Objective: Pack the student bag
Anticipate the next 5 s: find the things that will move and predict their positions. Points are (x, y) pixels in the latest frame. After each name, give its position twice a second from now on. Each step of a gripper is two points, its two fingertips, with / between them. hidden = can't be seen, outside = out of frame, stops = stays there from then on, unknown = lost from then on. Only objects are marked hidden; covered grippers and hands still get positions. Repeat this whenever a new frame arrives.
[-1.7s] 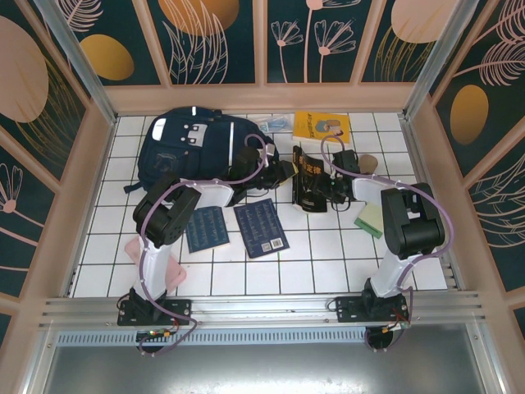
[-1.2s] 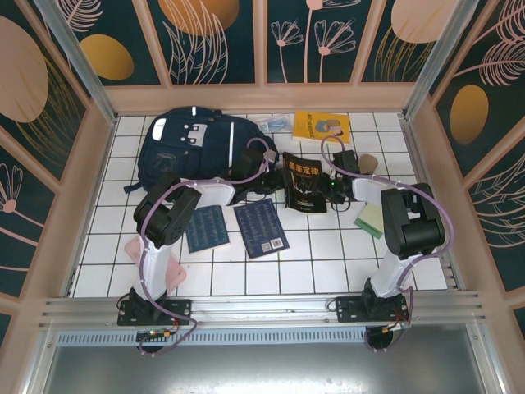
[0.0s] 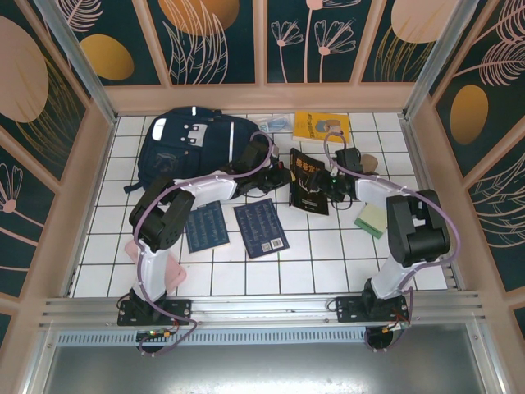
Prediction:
black book with orange title: (309, 183) (304, 188) (299, 191) (299, 191) (299, 191) (297, 190) (297, 187) (299, 179) (303, 159) (304, 153) (304, 154)
left gripper: (294, 176)/(293, 181) (292, 163)/(291, 167) (289, 154)/(288, 158) (283, 165)/(283, 170) (279, 175)/(278, 181) (282, 185)/(279, 191) (289, 189)/(282, 194) (294, 182)/(286, 187) (295, 164)/(289, 169) (294, 157)/(290, 162) (288, 154)/(284, 160)
right gripper: (308, 180)/(312, 187) (319, 176)/(326, 191) (326, 174)/(336, 194) (320, 181)/(326, 194) (315, 188)/(316, 193) (310, 190)/(312, 195) (308, 188)/(312, 195) (315, 177)/(324, 191) (314, 161)/(328, 183) (313, 155)/(322, 170) (313, 159)/(318, 164)

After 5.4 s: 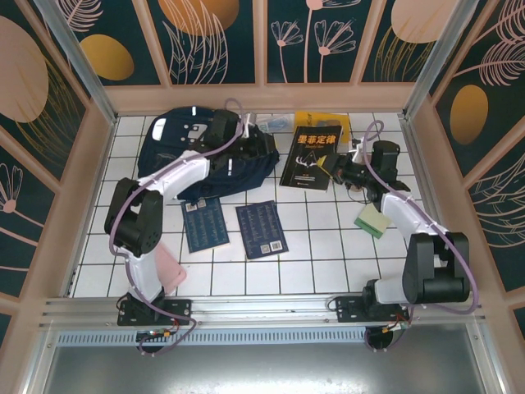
black book with orange title: (311, 158) (321, 159) (313, 156) (298, 151) (271, 146) (235, 146) hidden hidden hidden hidden hidden
yellow book: (322, 128) (322, 128) (322, 128) (322, 128) (322, 128) (322, 128) (322, 128) (322, 128) (322, 128) (321, 135) (319, 151)
navy backpack: (207, 154) (207, 154) (207, 154) (213, 152) (223, 149) (221, 148) (221, 147) (221, 149) (217, 150) (214, 151) (213, 151)
left gripper: (274, 141)/(273, 149) (253, 149)/(246, 154) (249, 148)/(244, 151) (245, 141)/(242, 144) (242, 126)/(240, 131) (240, 119)/(238, 124) (235, 120)/(234, 125) (231, 126)/(230, 131) (231, 133)/(229, 137) (231, 137)/(228, 141) (231, 138)/(229, 142)
right gripper: (317, 162)/(322, 167) (325, 164)/(329, 170) (320, 161)/(324, 167) (307, 155)/(312, 161) (279, 149)/(283, 155) (243, 150)/(246, 155) (233, 143)/(235, 149) (243, 148)/(247, 158) (283, 144)/(287, 150) (308, 146)/(312, 151) (310, 159)/(313, 164)

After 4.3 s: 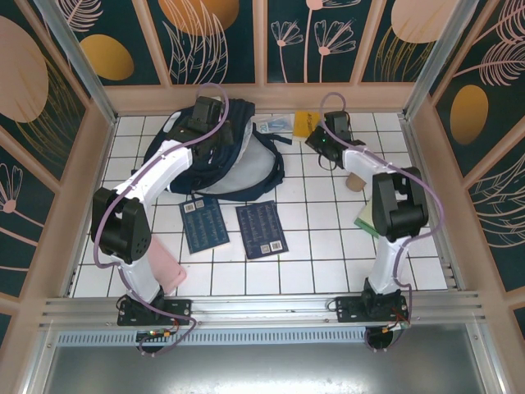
yellow book: (322, 128) (320, 144) (318, 160) (316, 176) (317, 181) (317, 183) (317, 183) (317, 183) (314, 182) (308, 179) (307, 179)
left gripper: (231, 136)/(228, 140) (231, 137)/(229, 141) (232, 138)/(229, 143) (232, 140)/(230, 144) (251, 134)/(249, 140) (274, 143)/(273, 150) (297, 166)/(296, 172) (303, 172)/(302, 178) (306, 172)/(305, 178) (308, 170)/(308, 175) (296, 161)/(296, 167)
right gripper: (308, 141)/(312, 146) (309, 154)/(313, 159) (310, 166)/(314, 171) (312, 179)/(315, 184) (318, 180)/(322, 185) (323, 183)/(326, 188) (324, 185)/(327, 191) (323, 184)/(327, 190) (320, 181)/(323, 187) stops

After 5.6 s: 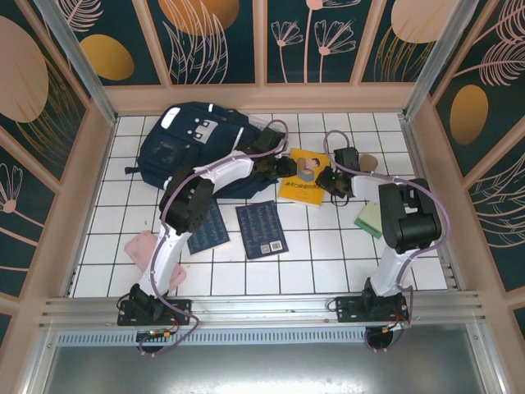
yellow book: (305, 177) (307, 177) (309, 177) (308, 177) (305, 176) (304, 176) (305, 177) (310, 177) (307, 175) (308, 172) (308, 157)
right gripper: (316, 179)/(319, 185) (319, 178)/(322, 184) (323, 177)/(326, 182) (319, 176)/(323, 182) (316, 176)/(319, 182) (315, 176)/(318, 182) (316, 176)/(319, 182) (320, 177)/(323, 183) (315, 177)/(318, 183) (314, 172)/(323, 185) (316, 160)/(329, 182)

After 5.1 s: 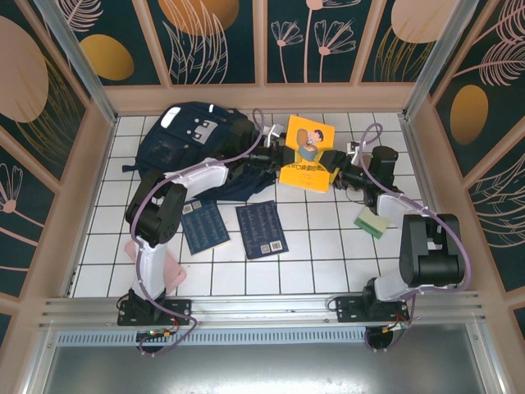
yellow book: (308, 154) (307, 155) (313, 160) (312, 163) (299, 164) (270, 158) (249, 153) hidden hidden hidden hidden
navy backpack: (204, 151) (204, 151) (204, 151) (204, 151) (207, 151) (212, 149) (217, 148) (218, 148) (219, 148) (215, 150) (212, 151)
left gripper: (300, 155)/(295, 161) (300, 155)/(295, 160) (267, 155)/(261, 159) (252, 161)/(246, 164) (243, 149)/(239, 152) (234, 127)/(232, 132) (231, 118)/(229, 122) (232, 118)/(231, 123) (234, 118)/(232, 123) (238, 130)/(236, 134) (240, 137)/(238, 142)
right gripper: (317, 158)/(331, 181) (317, 162)/(323, 168) (320, 165)/(324, 171) (319, 168)/(323, 173) (306, 168)/(310, 174) (277, 161)/(281, 167) (254, 153)/(258, 159) (250, 146)/(254, 155) (247, 140)/(251, 151) (253, 170)/(256, 177) (258, 201)/(259, 207)

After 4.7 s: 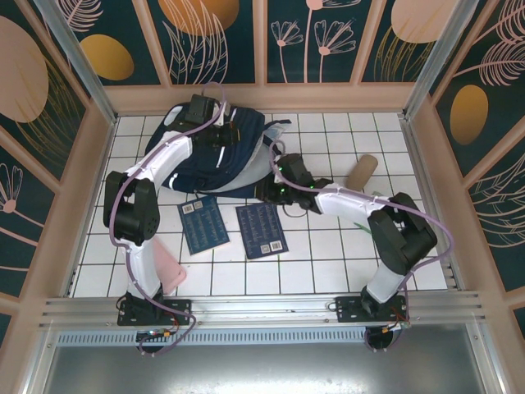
navy blue notebook: (262, 230) (267, 227) (277, 222) (288, 217) (289, 216) (288, 216) (289, 213) (294, 207) (302, 200) (305, 193) (303, 185)
left gripper: (239, 134)/(237, 138) (240, 140)/(239, 144) (255, 169)/(253, 174) (269, 199)/(268, 204) (275, 212)/(274, 218) (272, 211)/(271, 217) (275, 211)/(274, 217) (272, 197)/(269, 202) (265, 174)/(259, 178) (259, 162)/(252, 165) (258, 166)/(252, 168)
right gripper: (255, 190)/(257, 195) (260, 209)/(261, 214) (278, 208)/(278, 213) (295, 207)/(296, 213) (297, 208)/(298, 213) (300, 210)/(303, 218) (293, 212)/(298, 218) (294, 209)/(299, 213) (301, 202)/(305, 207) (304, 195)/(308, 200) (301, 188)/(305, 193)

